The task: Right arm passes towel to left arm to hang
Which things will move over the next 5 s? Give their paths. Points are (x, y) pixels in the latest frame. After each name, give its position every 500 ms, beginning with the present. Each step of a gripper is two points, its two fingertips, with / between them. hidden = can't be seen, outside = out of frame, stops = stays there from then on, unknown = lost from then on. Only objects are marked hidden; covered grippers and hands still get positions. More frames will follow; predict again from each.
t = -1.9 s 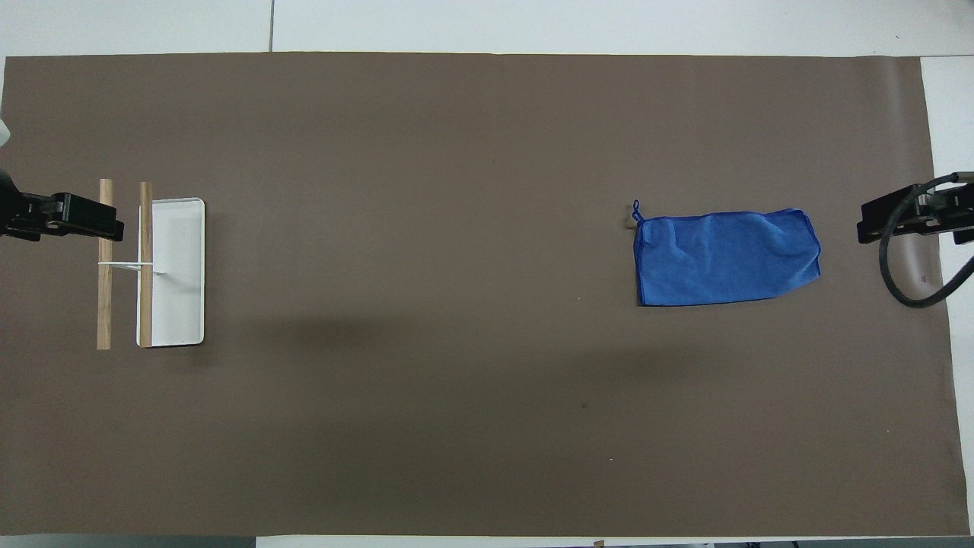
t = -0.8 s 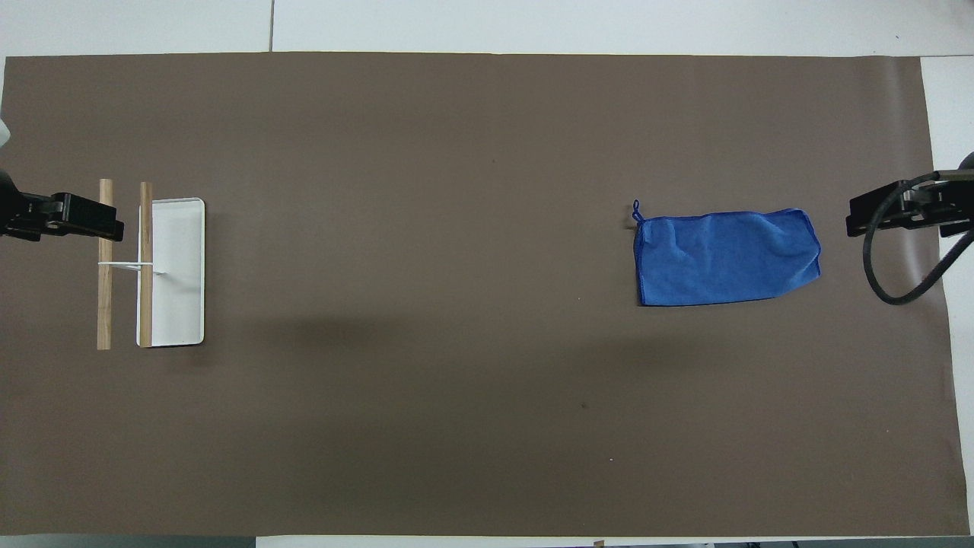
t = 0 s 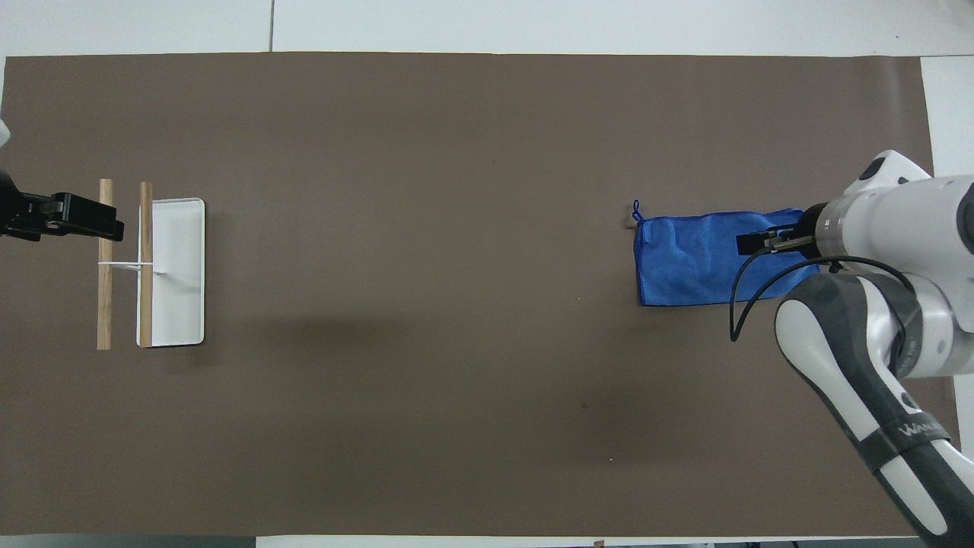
blue towel: (726, 257) (726, 257) (727, 259) (711, 263) (699, 222) (583, 195) (465, 186) (378, 187) (328, 198) (306, 207) (305, 209)
robot's left gripper: (116, 231)/(38, 232) (116, 231)/(38, 232) (116, 231)/(38, 232) (116, 231)/(38, 232) (116, 231)/(38, 232) (116, 231)/(38, 232) (116, 231)/(38, 232) (117, 238)/(39, 240) (209, 208)/(151, 251) (260, 166)/(254, 240) (286, 190)/(290, 259)
robot's right gripper: (803, 231)/(742, 241) (784, 249)/(733, 263) (758, 255)/(733, 263) (735, 263)/(731, 264) (719, 228)/(714, 229) (607, 185)/(603, 183) (475, 171)/(472, 167) (382, 178)/(381, 172) (345, 178)/(345, 171) (320, 194)/(320, 188) (321, 194)/(321, 187)

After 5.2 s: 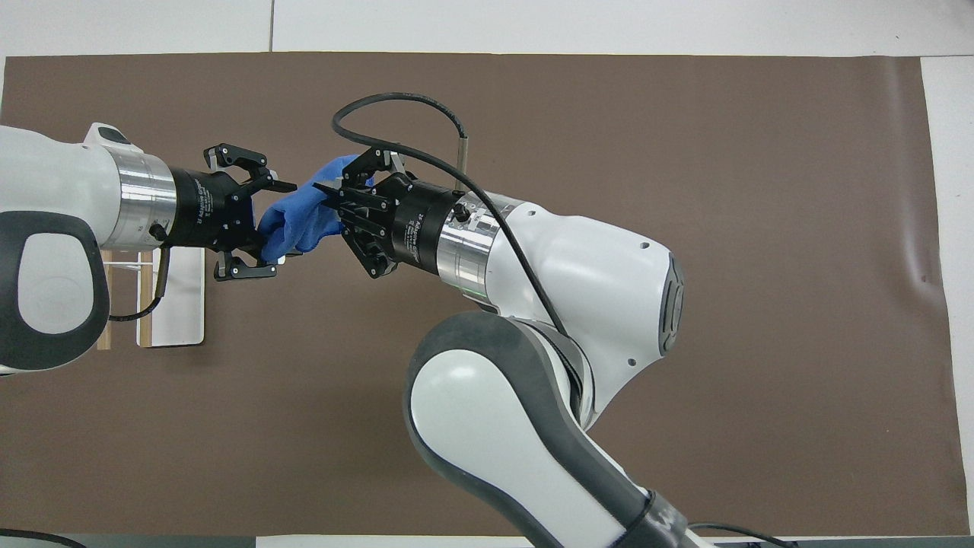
blue towel: (306, 209) (307, 207) (310, 202) (284, 199) (238, 199) (220, 214) (149, 210) (116, 229) (116, 239) (145, 241) (145, 241)
robot's left gripper: (290, 187)/(297, 251) (293, 202)/(293, 204) (285, 190)/(285, 191) (253, 186)/(253, 188) (219, 177)/(219, 179) (171, 183)/(171, 184) (76, 186)/(76, 187) (19, 215)/(19, 216) (15, 243)/(16, 244) outside/(10, 255) outside
robot's right gripper: (321, 194)/(321, 187) (323, 194)/(323, 188) (327, 191)/(327, 184) (353, 196)/(345, 151) (496, 174)/(460, 122) (676, 173)/(625, 150) (808, 202)/(739, 195) (949, 227)/(856, 225) (946, 233)/(857, 231) (959, 240)/(868, 236) (938, 233)/(849, 230)

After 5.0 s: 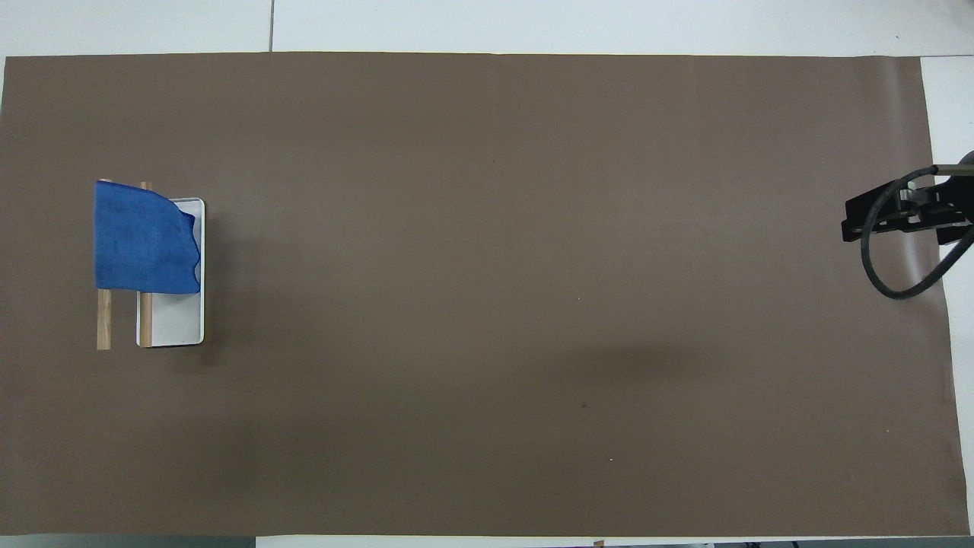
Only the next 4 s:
robot's left gripper: outside (89, 155)/(36, 202) (179, 186)/(111, 213) (120, 199)/(39, 213) (91, 225)/(8, 232) (103, 241)/(19, 245) (98, 242)/(14, 248) stops
robot's right gripper: (938, 234)/(849, 231) (931, 217)/(842, 215) (926, 207)/(838, 205) (928, 206)/(840, 206) (929, 208)/(842, 208) (929, 216)/(842, 216) stops

